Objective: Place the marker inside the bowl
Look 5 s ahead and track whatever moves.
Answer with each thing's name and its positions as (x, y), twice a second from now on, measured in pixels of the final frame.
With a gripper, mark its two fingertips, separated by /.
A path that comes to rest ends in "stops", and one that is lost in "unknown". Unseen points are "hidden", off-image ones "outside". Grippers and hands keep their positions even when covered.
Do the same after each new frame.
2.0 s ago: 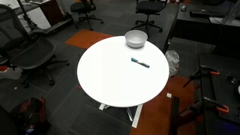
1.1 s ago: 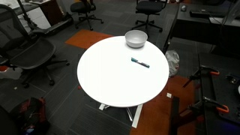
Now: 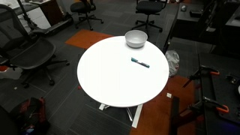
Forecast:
teal marker: (140, 63) (140, 63) (140, 63) (140, 63) (140, 63) (140, 63) (140, 63) (140, 63) (140, 62) (140, 61) (136, 54)
gripper: (198, 25)/(203, 36) (181, 37)/(181, 47) (169, 45)/(166, 55) (163, 51)/(159, 61) (156, 52)/(151, 62) (150, 54)/(144, 63) (146, 56)/(140, 65) (144, 56)/(138, 64) (141, 60)/(138, 64) (139, 61)/(138, 62) (135, 52)/(133, 54)

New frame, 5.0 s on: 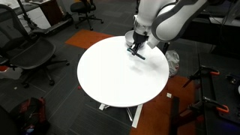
teal marker: (136, 54) (134, 39) (134, 28) (135, 25) (137, 28) (137, 30) (135, 34) (134, 38) stops
gripper: (135, 52)/(133, 54) (132, 37)/(131, 39) (133, 26)/(131, 27) (135, 24)/(133, 25) (136, 27)/(134, 28) (137, 29)/(135, 30) (138, 34)/(137, 35) (138, 36)/(135, 38) (139, 26)/(131, 31) (145, 14)/(135, 19) (158, 9)/(149, 14)

